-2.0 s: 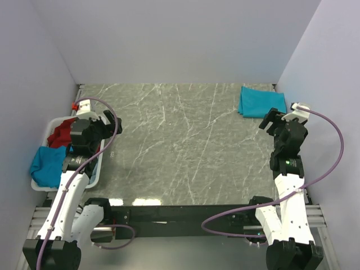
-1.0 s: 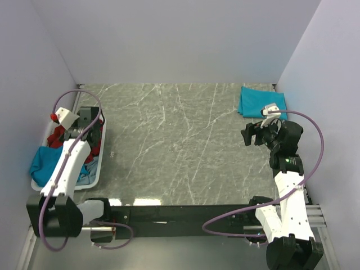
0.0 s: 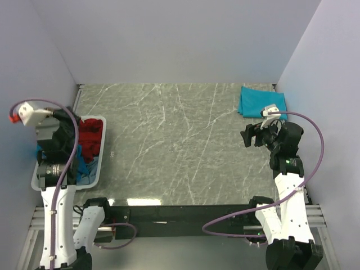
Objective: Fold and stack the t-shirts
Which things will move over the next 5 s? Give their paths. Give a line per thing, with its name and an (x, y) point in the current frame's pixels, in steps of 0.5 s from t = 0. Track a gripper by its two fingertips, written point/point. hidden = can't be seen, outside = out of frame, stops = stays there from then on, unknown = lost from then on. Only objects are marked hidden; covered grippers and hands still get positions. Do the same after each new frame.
teal t-shirt: (63, 157) (124, 128) (176, 160) (186, 167) (186, 167) (186, 167) (186, 167) (183, 143) (178, 100) (174, 64) (187, 128)
robot's left gripper: (70, 106)/(70, 106) (142, 48)/(142, 48) (166, 99)/(170, 98) (154, 129)/(167, 137) (153, 141)/(166, 146) (151, 149)/(163, 153) (151, 153)/(159, 155) (159, 156)/(159, 156) (161, 112)/(161, 112) (148, 83)/(148, 83) (158, 155)/(167, 165)
robot's right gripper: (242, 131)/(258, 126) (242, 131)/(258, 125) (243, 131)/(259, 125) (225, 155)/(232, 141) (215, 128)/(223, 121) (217, 142)/(224, 137) (217, 141)/(222, 139) (218, 141)/(218, 141) (219, 103)/(219, 103) (246, 83)/(246, 83) (241, 153)/(248, 146)

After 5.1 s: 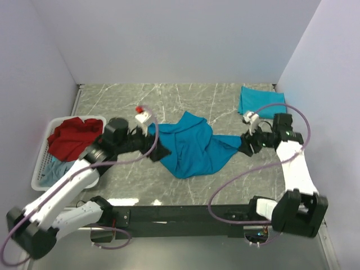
teal t-shirt: (191, 146) (191, 146) (191, 146) (189, 138) (186, 130) (187, 143) (189, 152) (189, 153) (189, 153) (187, 142) (185, 135)
robot's left gripper: (160, 143)/(171, 152) (169, 119)/(180, 122) (175, 124)/(183, 127) (178, 125)/(178, 125) (152, 69)/(152, 69) (146, 94)/(146, 94) (156, 134)/(156, 134) (150, 124)/(150, 124) (149, 131)/(149, 131) (147, 130)/(147, 130) (121, 81)/(121, 81)
robot's right gripper: (237, 149)/(243, 142) (222, 140)/(227, 135) (220, 143)/(225, 138) (221, 139)/(221, 139) (236, 89)/(236, 89) (253, 132)/(253, 132) (223, 159)/(225, 151) (203, 143)/(206, 136) (209, 147)/(213, 142) (213, 142)/(213, 142) (260, 78)/(260, 78)

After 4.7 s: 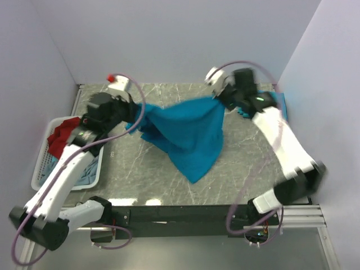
teal t-shirt: (184, 133) (185, 137) (187, 147) (187, 150) (186, 153) (186, 154) (184, 156) (181, 158) stops
robot's left gripper: (139, 106)/(139, 106) (111, 82)/(111, 82) (139, 97)/(139, 97) (141, 96)/(154, 94) (144, 103)/(157, 105) (152, 156)/(163, 156) (159, 156)/(165, 155) (155, 159)/(155, 159) (144, 152)/(153, 148) (139, 109)/(145, 105) (127, 114)/(138, 111)
robot's right gripper: (221, 101)/(221, 101) (285, 85)/(285, 85) (258, 95)/(258, 95) (218, 102)/(223, 98) (221, 128)/(226, 121) (225, 155)/(229, 149) (224, 167)/(225, 160) (224, 165)/(226, 158) (228, 145)/(232, 140) (225, 113)/(230, 111) (222, 118)/(226, 117)

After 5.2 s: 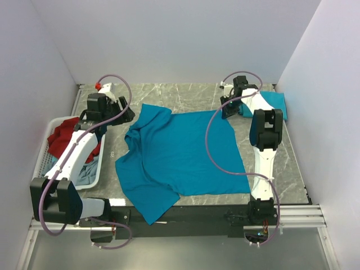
teal t-shirt: (179, 159) (178, 161) (178, 161) (178, 161) (178, 161) (178, 161) (178, 160) (179, 160) (179, 159) (178, 156) (175, 136)
robot's left gripper: (122, 116)/(134, 114) (119, 116)/(132, 113) (120, 115)/(133, 113) (121, 115)/(134, 113) (122, 115)/(134, 113) (122, 115)/(134, 113) (131, 113)/(141, 110) (139, 106)/(146, 104) (143, 106)/(144, 106) (143, 105)/(143, 105) (119, 64)/(119, 64)
robot's right gripper: (223, 118)/(224, 118) (200, 131)/(203, 128) (209, 125)/(213, 122) (194, 136)/(197, 132) (193, 138)/(196, 135) (197, 134)/(197, 133) (211, 116)/(211, 116) (214, 107)/(214, 107) (213, 107)/(213, 107) (215, 104)/(215, 104) (230, 81)/(230, 81)

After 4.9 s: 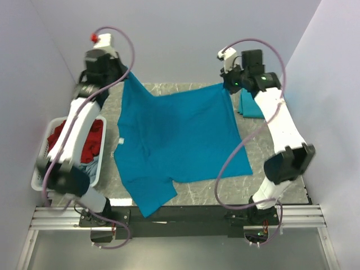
teal t-shirt: (177, 142) (166, 110) (162, 131) (177, 153) (180, 148) (178, 135) (177, 122) (177, 121) (178, 121) (184, 142) (186, 156)
robot's left gripper: (127, 68)/(127, 68) (63, 55)/(63, 55) (25, 54)/(25, 54) (118, 73)/(118, 73) (124, 85)/(138, 79) (119, 71)/(135, 67) (150, 140)/(164, 140) (146, 150)/(160, 151) (152, 156)/(153, 156) (158, 180)/(158, 180) (157, 183)/(171, 184)
robot's right gripper: (225, 86)/(225, 86) (273, 72)/(273, 72) (298, 71)/(298, 71) (240, 81)/(240, 81) (220, 93)/(233, 88) (219, 110)/(228, 99) (224, 146)/(224, 133) (226, 144)/(226, 134) (224, 138)/(224, 138) (236, 164)/(236, 164) (240, 167)/(241, 159)

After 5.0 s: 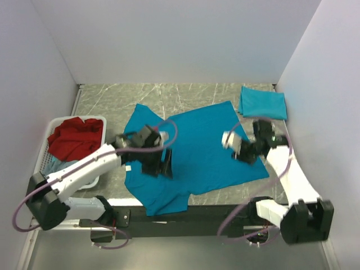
teal t-shirt: (186, 157) (186, 157) (186, 157) (186, 157) (186, 157) (186, 157) (186, 157) (186, 157) (186, 157) (186, 152) (186, 143)
robot's left gripper: (157, 176)/(171, 177) (131, 111)/(140, 108) (133, 107)/(139, 106) (136, 106)/(139, 105) (139, 105)/(139, 105) (135, 99)/(135, 99) (135, 98)/(135, 98) (135, 98)/(135, 98) (135, 98)/(135, 98) (134, 98)/(134, 98) (125, 78)/(125, 78)
robot's right gripper: (239, 161)/(241, 153) (226, 98)/(230, 96) (224, 106)/(228, 106) (223, 108)/(227, 107) (228, 101)/(232, 100) (230, 98)/(235, 97) (227, 98)/(232, 96) (227, 105)/(231, 102) (228, 104)/(230, 103) (228, 103)/(228, 103) (229, 75)/(229, 75)

